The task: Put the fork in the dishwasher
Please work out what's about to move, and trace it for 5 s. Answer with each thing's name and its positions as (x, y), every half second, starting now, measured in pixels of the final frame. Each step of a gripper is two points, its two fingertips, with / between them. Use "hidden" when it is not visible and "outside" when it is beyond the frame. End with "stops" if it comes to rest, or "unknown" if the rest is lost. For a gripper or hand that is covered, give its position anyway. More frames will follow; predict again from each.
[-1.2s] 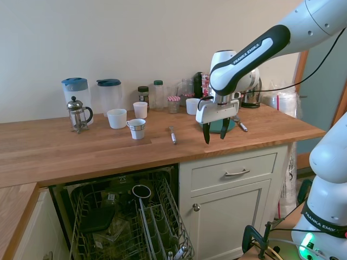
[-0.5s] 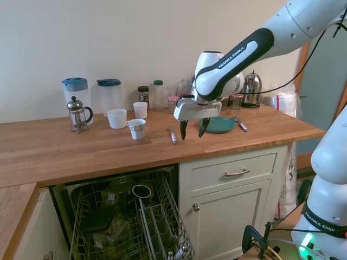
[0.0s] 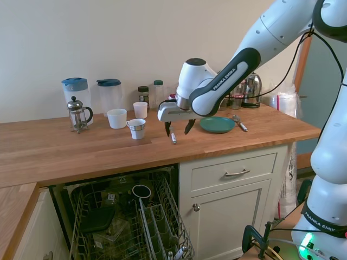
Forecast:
fork with white handle: (173, 135) (173, 135) (173, 135) (173, 135) (173, 135) (174, 131) (182, 117) (193, 126) (193, 151) (185, 173) (177, 196)
robot gripper: (168, 136)/(185, 135) (166, 139)/(184, 138) (167, 141)/(182, 139) (170, 142)/(180, 141) (172, 142)/(178, 142) (174, 136)/(177, 136) (188, 117)/(191, 116) (204, 123)/(208, 120) (205, 145)/(209, 141) (197, 166)/(200, 162) (189, 187)/(190, 184)

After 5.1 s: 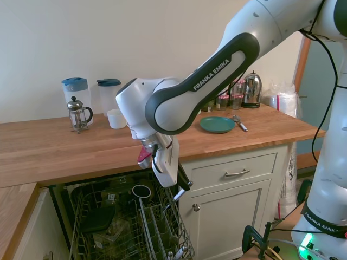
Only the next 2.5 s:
fork with white handle: (176, 199) (174, 207) (172, 216) (170, 223) (168, 227) (166, 230)
robot gripper: (188, 190)/(189, 186) (185, 199)/(186, 195) (182, 208)/(183, 203) (178, 215)/(180, 210) (172, 216)/(175, 209) (166, 217)/(170, 207)

